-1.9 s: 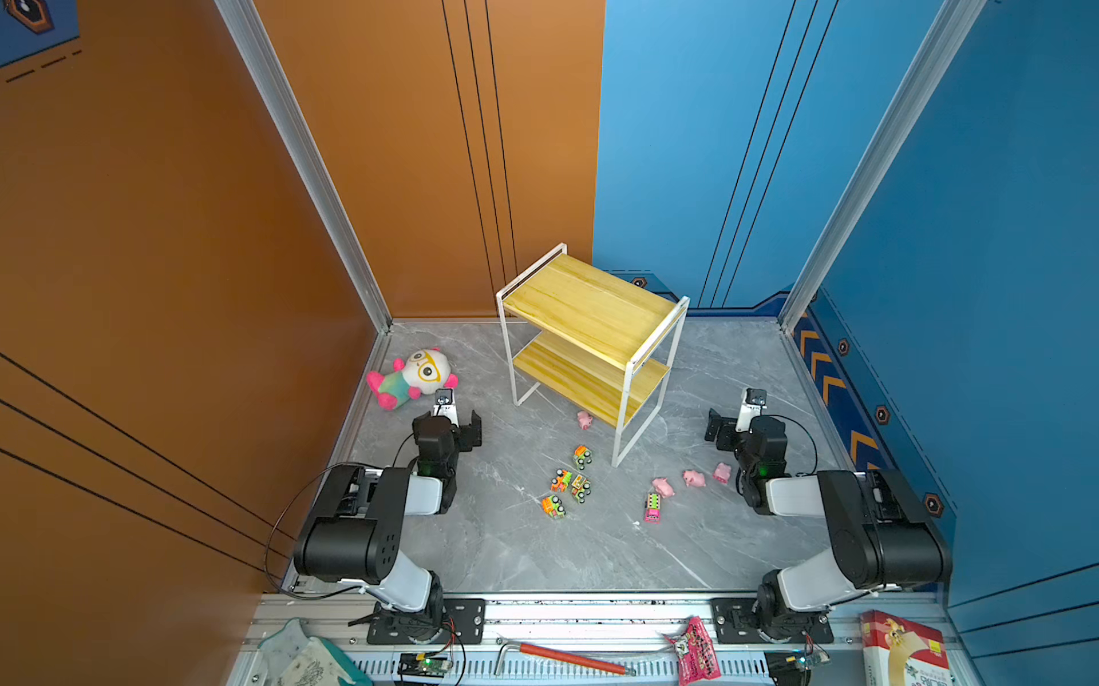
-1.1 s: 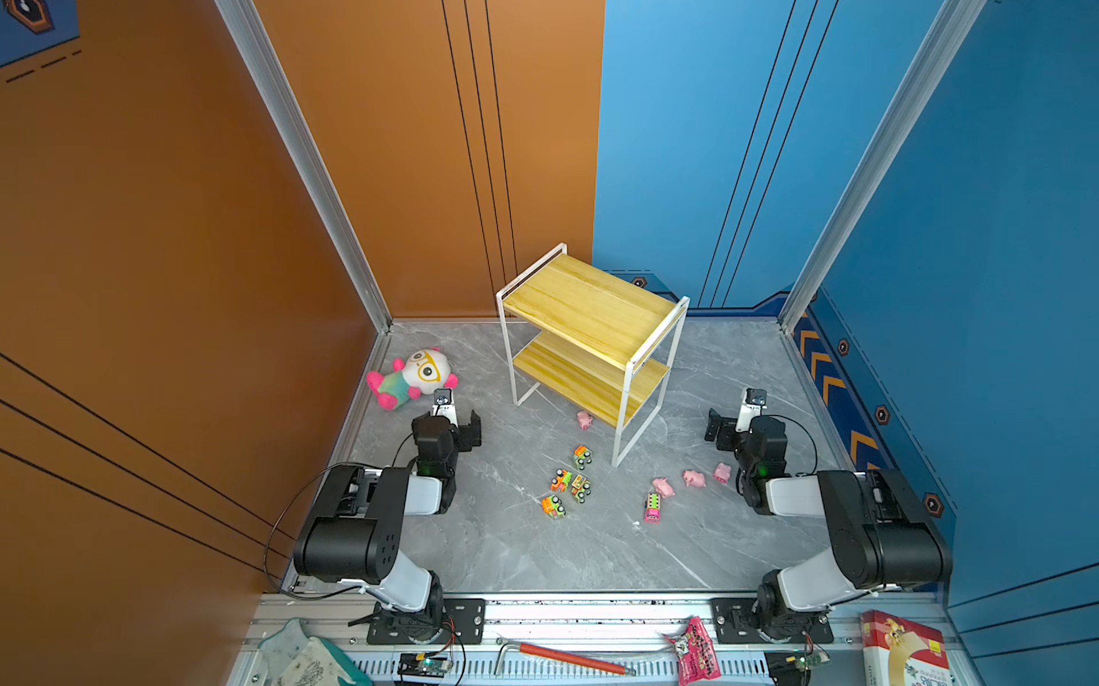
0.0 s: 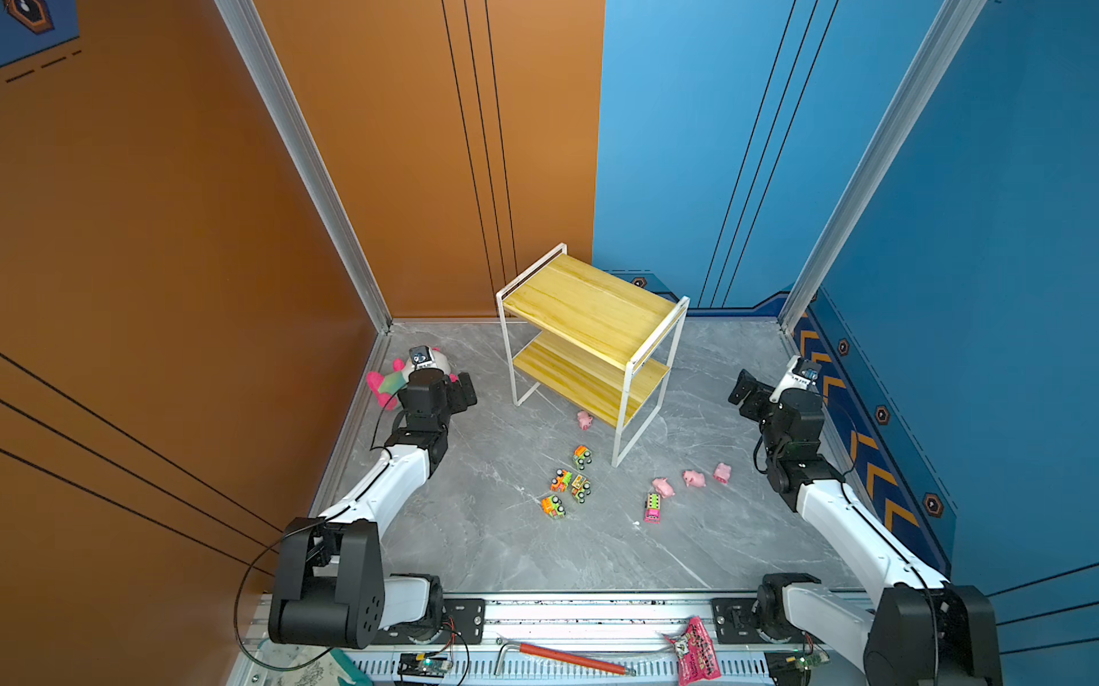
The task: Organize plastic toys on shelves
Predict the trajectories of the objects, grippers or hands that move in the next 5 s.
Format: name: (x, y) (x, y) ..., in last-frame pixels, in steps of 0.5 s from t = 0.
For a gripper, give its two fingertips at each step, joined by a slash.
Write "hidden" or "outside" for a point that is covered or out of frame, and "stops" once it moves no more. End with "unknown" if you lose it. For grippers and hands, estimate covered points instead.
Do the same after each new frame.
wooden two-tier shelf with white frame: (592, 343) (592, 343) (592, 343) (602, 338) (615, 331) (615, 331) (615, 331) (618, 330) (626, 325) stops
robot's left gripper: (422, 386)/(464, 375) (438, 398)/(473, 380) (449, 399)/(482, 382) (461, 399)/(495, 386) (487, 399)/(524, 392) (497, 400)/(533, 397) (509, 393)/(540, 391) (510, 391)/(542, 389) (511, 391)/(543, 390) (512, 422)/(550, 424) (503, 449)/(543, 453)
robot's right gripper: (741, 373)/(783, 390) (672, 395)/(704, 401) (663, 364)/(691, 370) (682, 330)/(706, 339) (704, 294)/(727, 305) (719, 338)/(745, 354) (681, 391)/(711, 398) (670, 394)/(699, 399) (681, 371)/(707, 376) (690, 373)/(718, 379) (669, 441)/(700, 444)

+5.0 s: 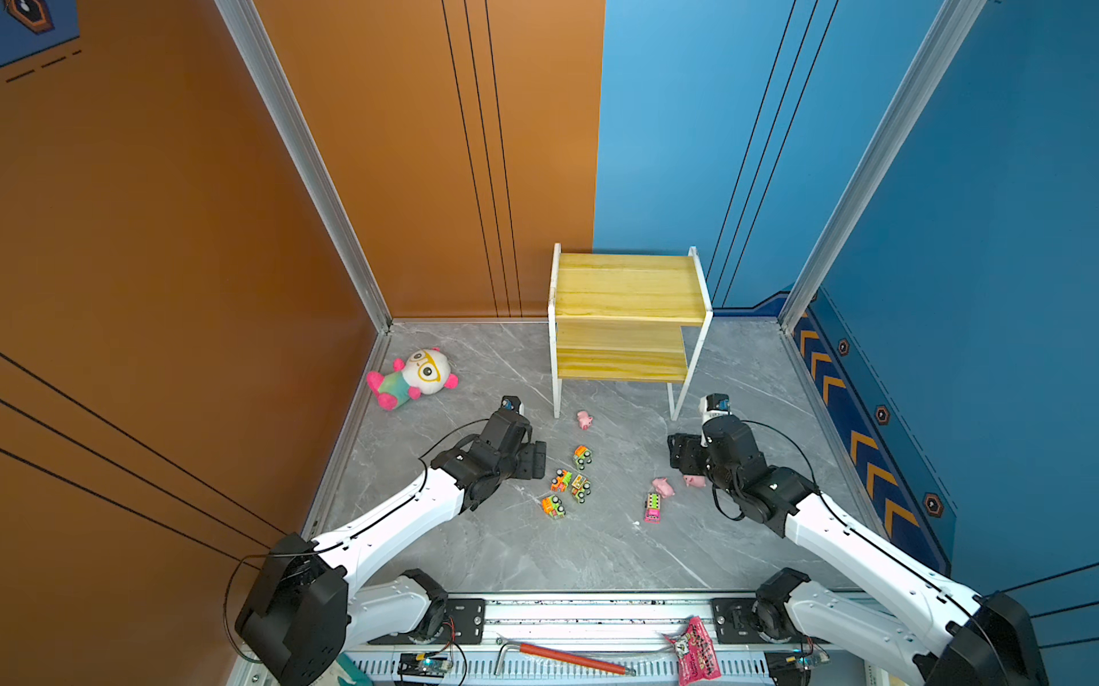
small pink toy pig: (694, 478) hidden hidden hidden hidden hidden hidden hidden hidden (629, 501) (629, 501)
robot's left gripper: (503, 449)/(543, 453) (513, 428)/(552, 437) (510, 430)/(549, 437) (513, 430)/(551, 438) (514, 433)/(551, 440) (514, 432)/(551, 440) (502, 427)/(540, 431) (485, 427)/(524, 428) stops
robot's right gripper: (669, 441)/(700, 444) (642, 494)/(671, 494) (659, 485)/(685, 488) (680, 469)/(705, 476) (681, 479)/(705, 485) (682, 469)/(692, 470) (624, 463)/(634, 459) (619, 494)/(629, 484) (613, 492)/(626, 474) (614, 480)/(631, 463) (619, 488)/(641, 483)

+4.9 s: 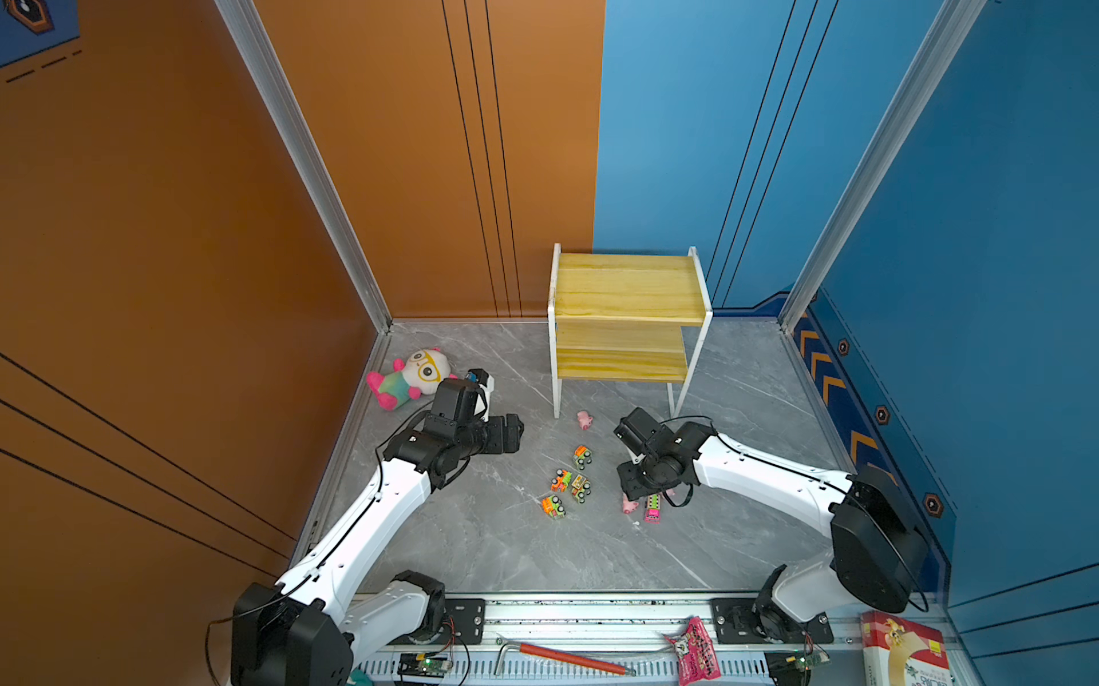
small pink toy pig: (629, 501) (629, 501) (631, 503) hidden hidden hidden hidden hidden (623, 473) stops
robot's right gripper: (623, 488)/(645, 482) (616, 489)/(635, 487) (621, 496)/(638, 494) (616, 489)/(625, 487) (625, 467)/(633, 463) (621, 464)/(631, 456) (611, 469)/(624, 460) (607, 472)/(627, 461) (623, 475)/(648, 462) (622, 474)/(642, 460) (617, 481)/(632, 468)

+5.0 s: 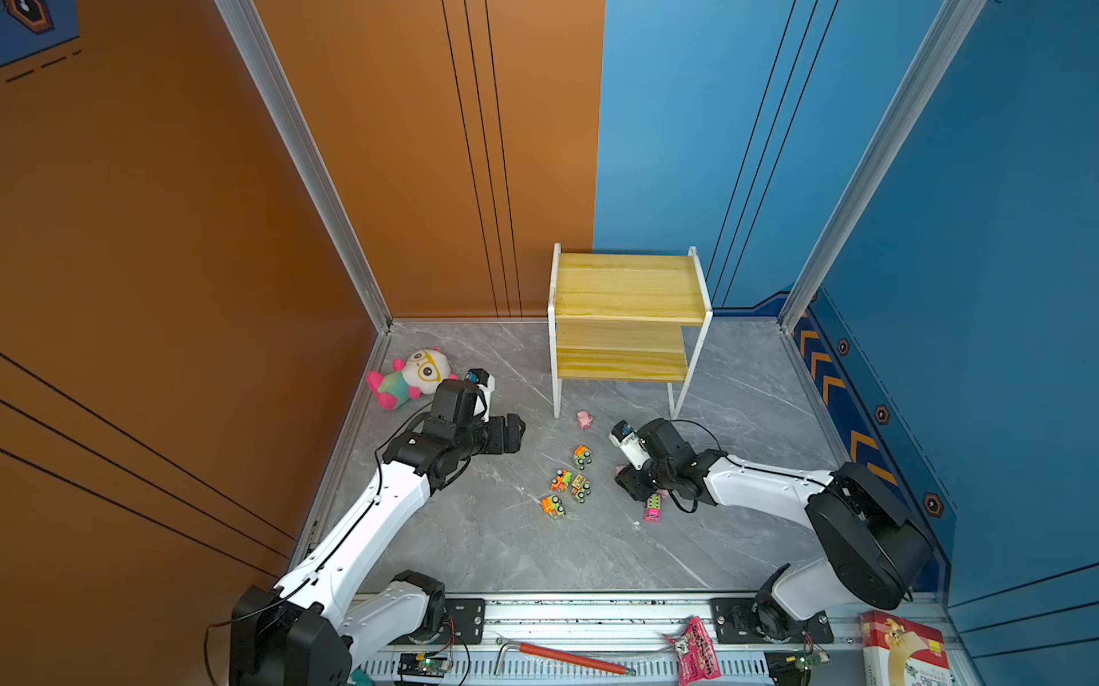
small pink toy pig: (623, 473) hidden hidden hidden hidden hidden (606, 461) (608, 460) (630, 412) (643, 382) hidden
robot's right gripper: (617, 481)/(632, 468) (616, 480)/(625, 472) (609, 472)/(618, 467) (600, 463)/(614, 461) (601, 461)/(623, 456) (598, 463)/(621, 453) (600, 464)/(620, 455) (603, 466)/(614, 460) (617, 420)/(629, 416) (640, 382)/(653, 381) (640, 372)/(652, 372)

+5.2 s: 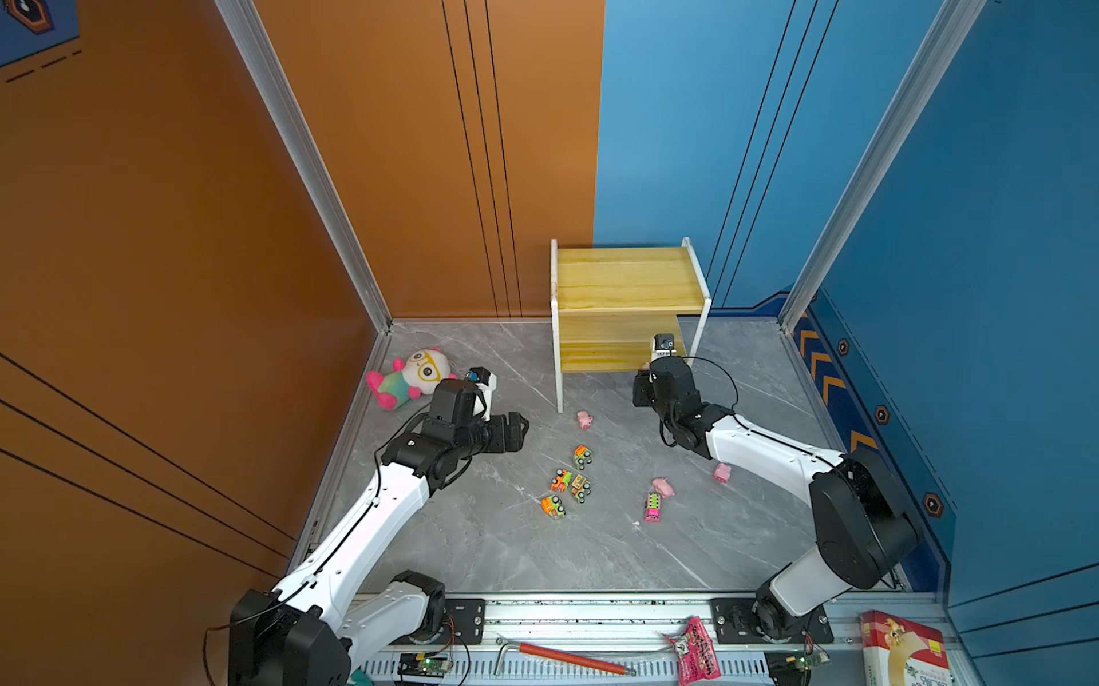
robot's right gripper: (640, 372)/(652, 371) (641, 365)/(653, 365) (640, 359)/(652, 360) (635, 352)/(647, 353) (631, 350)/(652, 351) (632, 347)/(660, 349) (634, 382)/(661, 381) (613, 435)/(637, 433) (589, 432)/(606, 434) (585, 413)/(600, 418) (581, 415)/(593, 419)

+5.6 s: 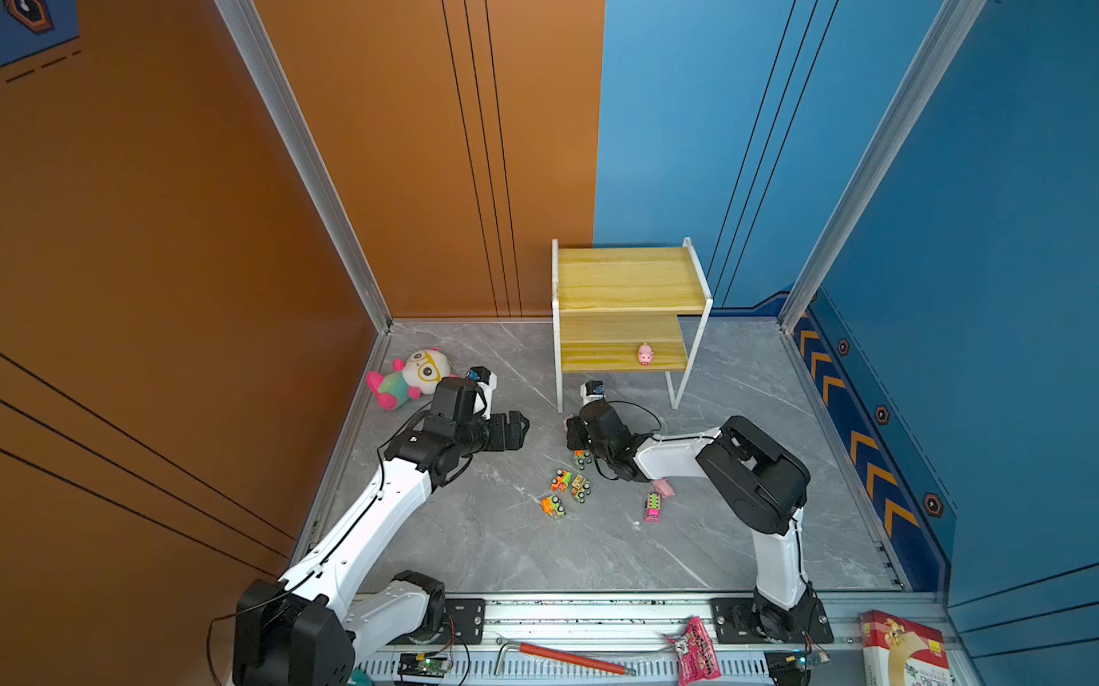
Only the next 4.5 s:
small pink toy pig: hidden hidden hidden (556, 434) (556, 434) (556, 434) (555, 429) (555, 424) (592, 391) (616, 355)
robot's right gripper: (568, 423)/(573, 423) (562, 434)/(567, 432) (547, 440)/(564, 432) (557, 431)/(578, 417) (555, 443)/(574, 428) (550, 438)/(566, 425) (552, 439)/(562, 431) (552, 429)/(558, 424) (590, 396)/(598, 392) (613, 360)/(623, 358)

